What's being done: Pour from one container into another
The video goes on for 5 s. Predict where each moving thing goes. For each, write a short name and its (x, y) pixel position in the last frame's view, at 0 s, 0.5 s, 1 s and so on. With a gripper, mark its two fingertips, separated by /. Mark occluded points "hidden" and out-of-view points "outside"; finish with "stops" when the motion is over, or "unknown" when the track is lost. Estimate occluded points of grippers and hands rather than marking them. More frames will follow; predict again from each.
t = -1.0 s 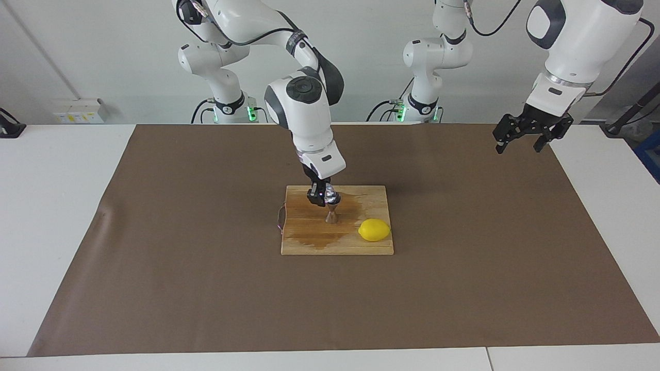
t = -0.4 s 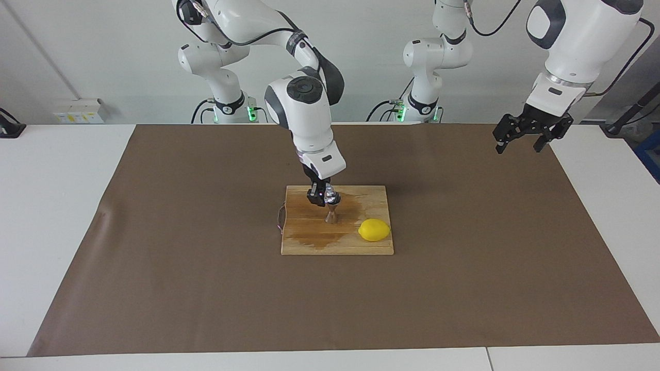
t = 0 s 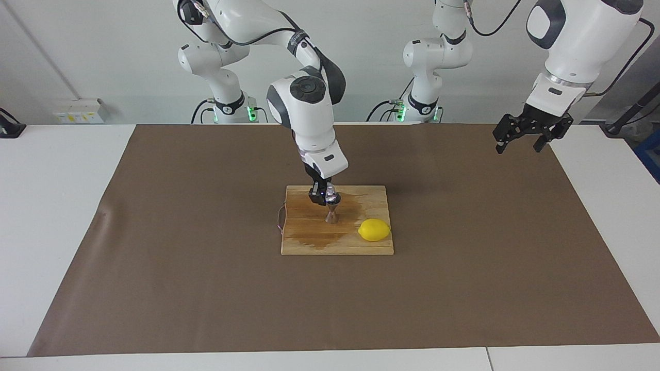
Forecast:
small clear glass: (330, 193) (330, 192) (330, 193) (293, 193) (210, 197) (158, 199) (164, 212) (178, 220) (187, 225) stops
robot's right gripper: (324, 203)/(328, 190) (323, 202)/(327, 190) (321, 204)/(326, 191) (300, 207)/(306, 191) (197, 211)/(206, 195) (150, 208)/(159, 192) (171, 229)/(178, 214) (183, 235)/(189, 221) (190, 235)/(196, 221) stops

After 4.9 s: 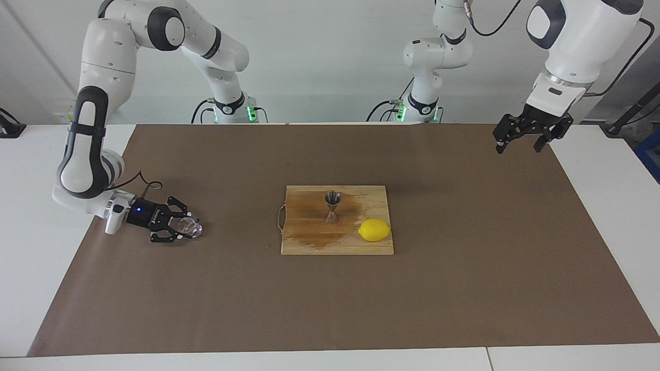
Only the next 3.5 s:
robot's right gripper: (193, 237)/(199, 223) (186, 245)/(198, 217) (173, 234)/(189, 204) (152, 222)/(176, 198) (135, 206)/(168, 200) (123, 170)/(160, 174) (108, 146)/(146, 151) (117, 141)/(154, 145)

